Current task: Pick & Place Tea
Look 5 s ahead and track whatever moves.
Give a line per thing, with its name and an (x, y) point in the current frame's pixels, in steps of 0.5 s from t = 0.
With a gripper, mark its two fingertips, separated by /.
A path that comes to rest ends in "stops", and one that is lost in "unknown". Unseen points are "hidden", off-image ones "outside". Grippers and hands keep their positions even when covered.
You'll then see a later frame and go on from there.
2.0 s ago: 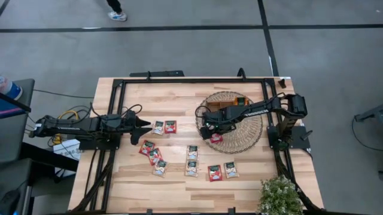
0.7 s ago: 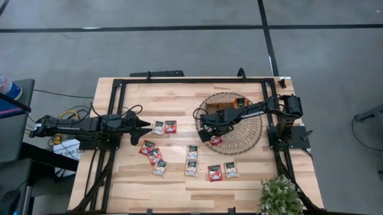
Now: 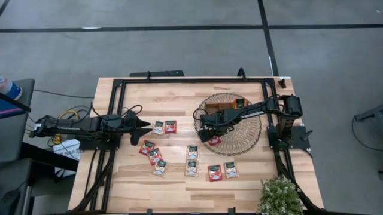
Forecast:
robot's right gripper: (209, 139)/(216, 136) (210, 139)/(214, 137) (208, 140)/(215, 137) (208, 142)/(215, 138) (209, 145)/(215, 141) (208, 144)/(213, 140) (205, 147)/(214, 138) (202, 146)/(210, 138) (207, 143)/(217, 135) (209, 146)/(218, 138) (210, 146)/(219, 137)

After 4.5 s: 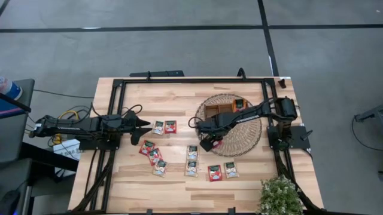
red tea packet: (216, 143) (216, 143) (216, 142) (215, 142) (214, 142) hidden hidden hidden (206, 109) (206, 106) (206, 102)
robot's left gripper: (151, 124)/(152, 129) (151, 124)/(152, 129) (151, 124)/(152, 129) (151, 124)/(152, 129) (151, 124)/(152, 129) (152, 123)/(153, 128) (152, 114)/(151, 118) (174, 107)/(175, 113) (193, 98)/(195, 106) (193, 89)/(196, 96) (197, 93)/(199, 100)
robot's right gripper: (209, 146)/(218, 138) (210, 146)/(219, 137) (211, 144)/(218, 138) (212, 144)/(218, 138) (211, 141)/(214, 139) (211, 138)/(212, 137) (207, 121)/(208, 120) (209, 111)/(210, 110) (207, 104)/(208, 104) (205, 103)/(206, 102) (205, 99)/(206, 98)

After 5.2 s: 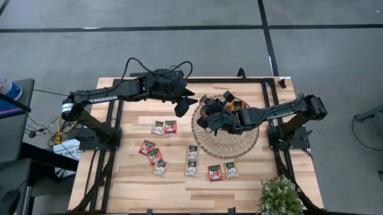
robot's left gripper: (195, 95)/(198, 101) (197, 97)/(199, 103) (186, 92)/(190, 98) (179, 95)/(182, 101) (159, 97)/(162, 102) (152, 101)/(155, 106) stops
robot's right gripper: (205, 99)/(206, 98) (205, 99)/(206, 98) (210, 96)/(212, 96) (214, 98)/(215, 97) (221, 98)/(223, 97) (211, 99)/(212, 99) (210, 101)/(211, 101) (214, 102)/(215, 101) (212, 103)/(213, 103) (211, 104)/(212, 104) (209, 104)/(210, 104)

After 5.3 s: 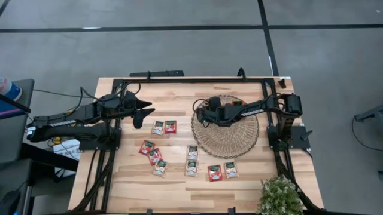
robot's right gripper: (209, 105)/(210, 105) (218, 105)/(219, 105) (228, 104)/(229, 104) (230, 108)/(230, 108) (228, 106)/(230, 105) (225, 106)/(232, 105) (225, 107)/(232, 106) (224, 106)/(231, 104) (225, 108)/(232, 106) stops

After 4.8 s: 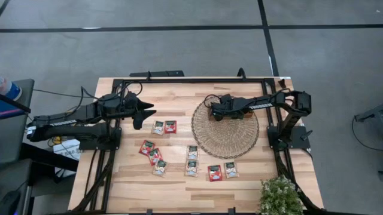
robot's right gripper: (225, 109)/(232, 106) (224, 112)/(232, 109) (222, 109)/(231, 105) (222, 108)/(230, 104) (222, 106)/(230, 102) (222, 107)/(230, 103) (223, 108)/(231, 104) (224, 114)/(232, 110) (227, 94)/(237, 89) (240, 98)/(248, 92) (234, 115)/(241, 109)

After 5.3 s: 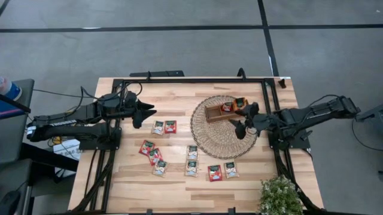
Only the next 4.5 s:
robot's left gripper: (155, 106)/(157, 111) (156, 115)/(156, 119) (159, 115)/(159, 120) (173, 119)/(173, 124) (181, 120)/(183, 123) (173, 114)/(178, 116) (176, 117)/(182, 120) (177, 118)/(182, 122) (175, 119)/(186, 124) (173, 122)/(185, 124)
robot's right gripper: (229, 119)/(234, 112) (224, 123)/(226, 114) (241, 131)/(240, 122) (245, 133)/(242, 125) stops

